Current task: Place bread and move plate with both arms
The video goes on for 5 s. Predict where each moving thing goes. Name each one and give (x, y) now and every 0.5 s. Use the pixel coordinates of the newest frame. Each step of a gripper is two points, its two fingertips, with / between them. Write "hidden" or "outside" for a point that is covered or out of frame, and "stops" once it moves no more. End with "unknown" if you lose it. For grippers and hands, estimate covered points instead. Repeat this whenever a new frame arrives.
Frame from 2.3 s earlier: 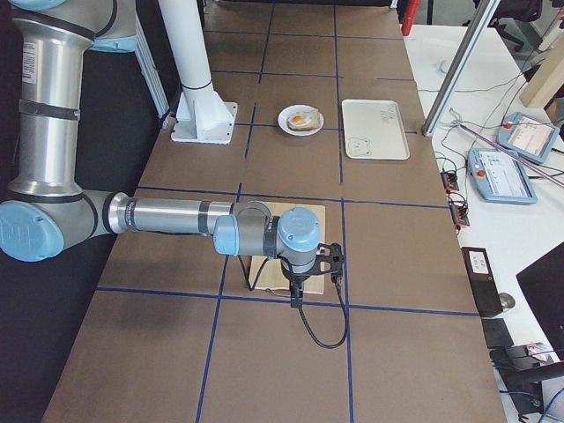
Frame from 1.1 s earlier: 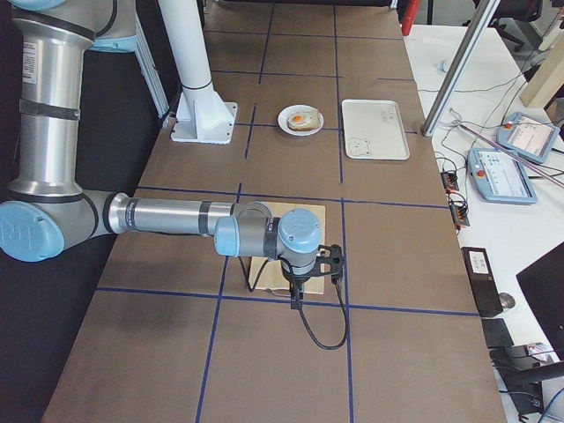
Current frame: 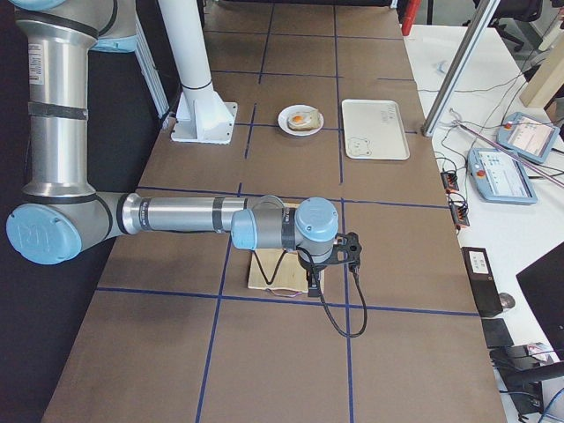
plain bread slice: hidden hidden (299, 245) (299, 245) (299, 245) (299, 245) (299, 245) (299, 245) (299, 244) (299, 236) (301, 213)
robot's right gripper: (312, 257)/(313, 288) (314, 242)/(313, 271) (307, 231)/(304, 257) (301, 233)/(298, 258) (297, 236)/(295, 257) (299, 241)/(297, 259) (298, 242)/(296, 260) (298, 243)/(296, 259) (298, 250)/(297, 253) (298, 246)/(298, 247) (302, 228)/(302, 230)

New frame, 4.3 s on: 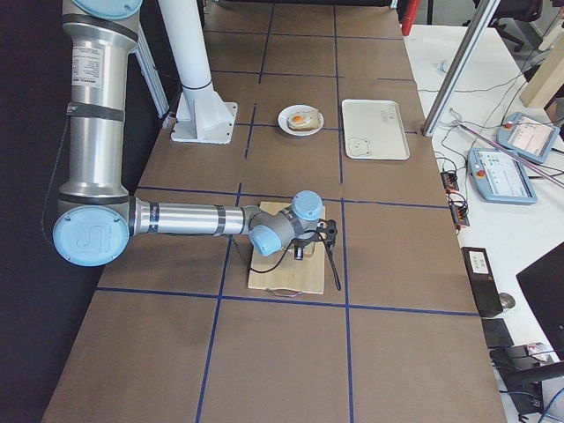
plain bread slice: (299, 244) (300, 222) (302, 199) (310, 156) (319, 112) (309, 112) (304, 114) stops
robot's right gripper: (298, 249)/(298, 251) (299, 237)/(299, 239) (313, 207)/(313, 209) (331, 164)/(331, 165) (327, 119)/(327, 120) (308, 107)/(307, 108) (305, 115)/(305, 116) (305, 120)/(305, 121) (307, 115)/(306, 129) (323, 109)/(320, 129) (334, 112)/(331, 133)

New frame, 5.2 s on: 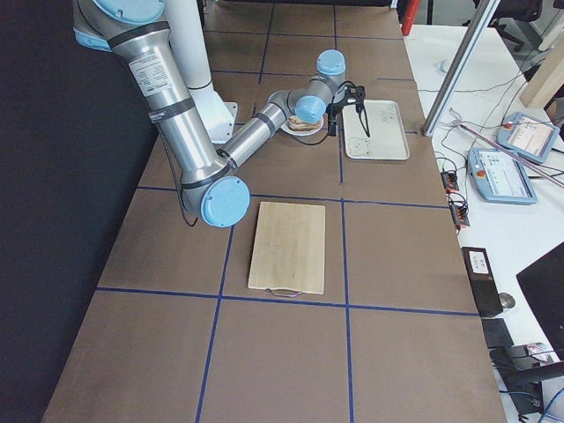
robot's left gripper: outside (324, 6)/(325, 5) (332, 18)/(332, 19) (329, 36)/(330, 35) (326, 42)/(328, 39) (321, 51)/(324, 43) (314, 70)/(318, 60) (308, 90)/(312, 82) (306, 99)/(309, 93) (303, 103)/(306, 99) (299, 108)/(302, 105)
robot's right gripper: (335, 115)/(334, 135) (340, 133)/(341, 153) (342, 136)/(343, 156) (343, 136)/(345, 157) (345, 135)/(346, 156) (345, 134)/(346, 155) (344, 137)/(345, 158) (343, 141)/(343, 162) stops

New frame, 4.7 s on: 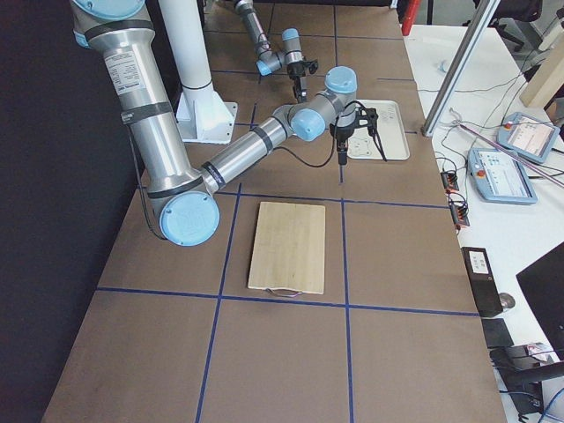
plain bread slice: hidden hidden hidden hidden hidden hidden hidden (318, 104) (336, 107) (358, 111) (380, 114)
white round plate: (300, 120) (300, 120) (300, 120) (300, 120) (300, 120) (304, 117) (309, 114) (315, 110) (334, 113) (356, 117) (378, 121)
bread slice with fried egg: hidden hidden hidden hidden hidden hidden hidden (318, 109) (336, 112) (358, 116) (380, 120)
robot's left gripper: (301, 105)/(304, 101) (297, 111)/(300, 108) (297, 112)/(298, 110) (297, 112)/(298, 110) (297, 112)/(298, 110) (297, 111)/(298, 111) (298, 109)/(298, 109) (306, 103)/(307, 102) (329, 98)/(329, 97) (353, 100)/(353, 100) (363, 110)/(364, 110)
robot's right gripper: (343, 142)/(343, 164) (342, 144)/(343, 165) (341, 147)/(341, 168) (341, 147)/(341, 168) (341, 147)/(341, 168) (341, 147)/(341, 169) (340, 148)/(340, 170) (338, 159)/(339, 180) (333, 179)/(337, 201) (326, 203)/(332, 227) (324, 210)/(330, 235)

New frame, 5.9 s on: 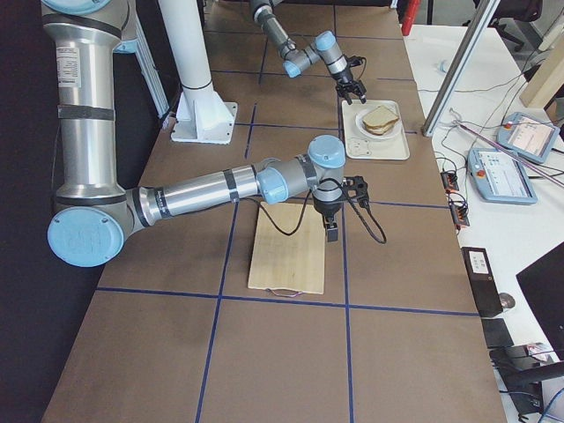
robot's left gripper: (352, 103)/(364, 102) (341, 69)/(351, 74) (334, 33)/(338, 43) outside/(334, 9) outside outside outside stops
robot's right gripper: (325, 215)/(331, 239) (323, 221)/(327, 246) (317, 229)/(318, 256) (306, 242)/(304, 272) (297, 256)/(296, 287) (296, 255)/(295, 286) (297, 255)/(295, 286) (296, 257)/(295, 287) (294, 260)/(291, 291) stops

